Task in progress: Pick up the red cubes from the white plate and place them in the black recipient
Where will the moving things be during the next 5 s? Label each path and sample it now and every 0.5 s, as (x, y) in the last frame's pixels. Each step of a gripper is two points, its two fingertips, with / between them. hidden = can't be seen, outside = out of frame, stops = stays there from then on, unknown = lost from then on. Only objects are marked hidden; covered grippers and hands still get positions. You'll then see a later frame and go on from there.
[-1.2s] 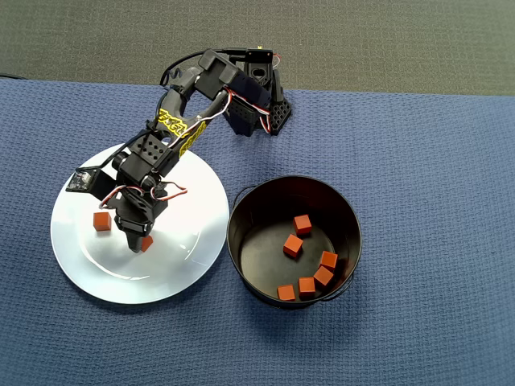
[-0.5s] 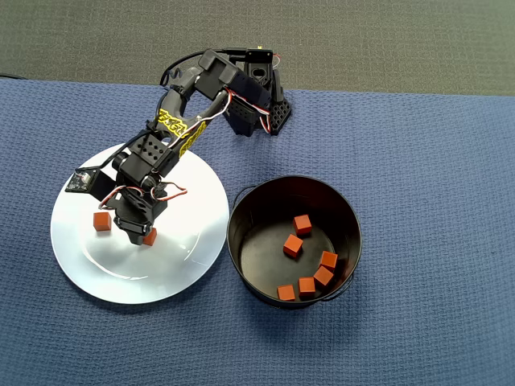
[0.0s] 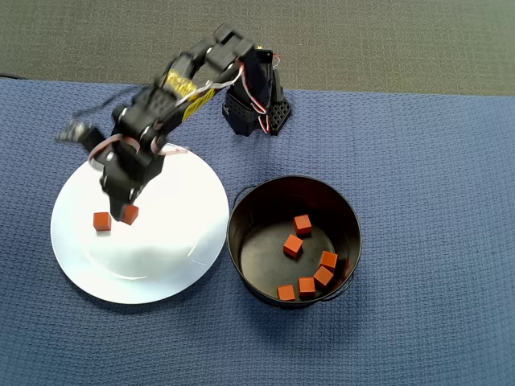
red cube: (129, 214) (242, 224) (308, 266) (311, 261) stops
red cube: (102, 221) (102, 221) (102, 221) (102, 221) (102, 221) (102, 221) (102, 219) (98, 206) (166, 216) (278, 252) (280, 254)
red cube: (286, 293) (286, 293) (285, 286) (285, 284) (285, 284) (285, 284) (285, 284) (285, 284) (285, 284) (290, 286) (299, 292)
gripper: (127, 210)/(126, 212) (229, 219)/(229, 221) (174, 204)/(172, 221) (101, 197)/(105, 219) (106, 207)/(108, 227) (99, 214)/(99, 230) (102, 213)/(102, 222) (100, 212)/(100, 214) (152, 203)/(150, 204) (241, 210)/(242, 225) (195, 182)/(194, 184)

